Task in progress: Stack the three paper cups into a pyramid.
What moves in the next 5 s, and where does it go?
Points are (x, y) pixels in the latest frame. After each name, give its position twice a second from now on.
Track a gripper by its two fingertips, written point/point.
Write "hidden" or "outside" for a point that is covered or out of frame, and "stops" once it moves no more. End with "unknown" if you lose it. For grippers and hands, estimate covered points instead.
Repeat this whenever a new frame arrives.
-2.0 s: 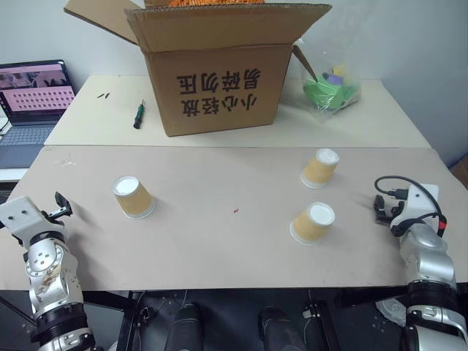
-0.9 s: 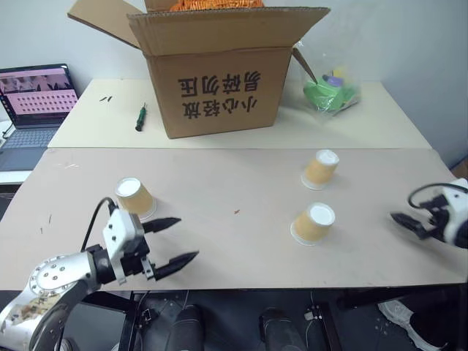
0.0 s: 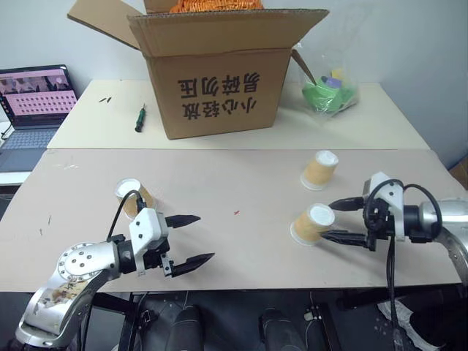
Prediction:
tan paper cup: (312, 224) (303, 215) (289, 200) (212, 195) (219, 191) stops
tan paper cup: (319, 170) (317, 169) (314, 168) hidden (322, 169) (318, 168) (316, 163) (314, 156) (313, 155) (314, 154) (271, 172)
left gripper: (201, 218)/(215, 253) (202, 215)/(216, 249) (201, 213)/(216, 247) (206, 214)/(221, 248) (205, 215)/(222, 248) (205, 211)/(222, 243) (205, 207)/(222, 239) (203, 205)/(221, 235) (201, 207)/(219, 236) stops
right gripper: (328, 205)/(319, 233) (315, 194)/(303, 222) (301, 178)/(289, 204) (217, 171)/(211, 199) (233, 156)/(228, 182) (321, 174)/(306, 193) (340, 160)/(318, 176) (336, 142)/(312, 154) (330, 133)/(305, 142) (327, 131)/(304, 137) (273, 149)/(256, 168)

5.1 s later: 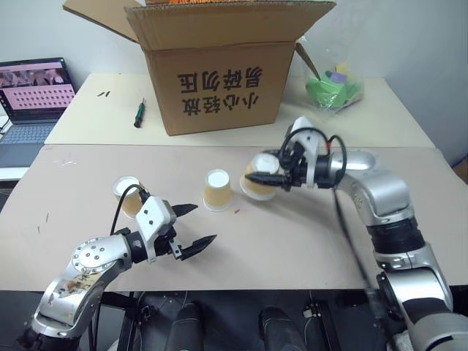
tan paper cup: (216, 191) (216, 191) (198, 194) (198, 194) (199, 194) (202, 193) stops
tan paper cup: (260, 177) (247, 186) (232, 196) (235, 197) (235, 197) (238, 196) stops
tan paper cup: (133, 198) (133, 198) (133, 198) (133, 198) (134, 197) (139, 193) (143, 190) (146, 183) (171, 149) (231, 133) (230, 161)
left gripper: (198, 205)/(217, 235) (197, 207)/(216, 235) (198, 208)/(217, 237) (189, 211)/(211, 236) (152, 217)/(185, 230) (134, 196)/(169, 205) (121, 178)/(156, 183) (128, 167)/(159, 168) (156, 130)/(183, 138) (230, 100)/(247, 124) (235, 132)/(248, 159)
right gripper: (260, 154)/(244, 176) (244, 163)/(231, 186) (228, 172)/(216, 196) (234, 162)/(225, 189) (254, 151)/(248, 187) (264, 149)/(253, 181) (272, 147)/(259, 176) (276, 146)/(261, 173) (281, 145)/(264, 172) (291, 150)/(272, 174) (303, 147)/(282, 170)

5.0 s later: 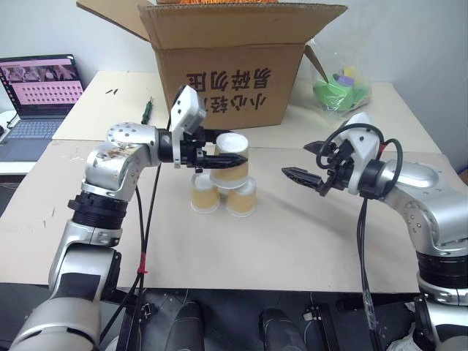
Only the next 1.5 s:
left gripper: (235, 132)/(248, 159) (235, 140)/(249, 166) (235, 133)/(249, 160) (227, 88)/(244, 117)

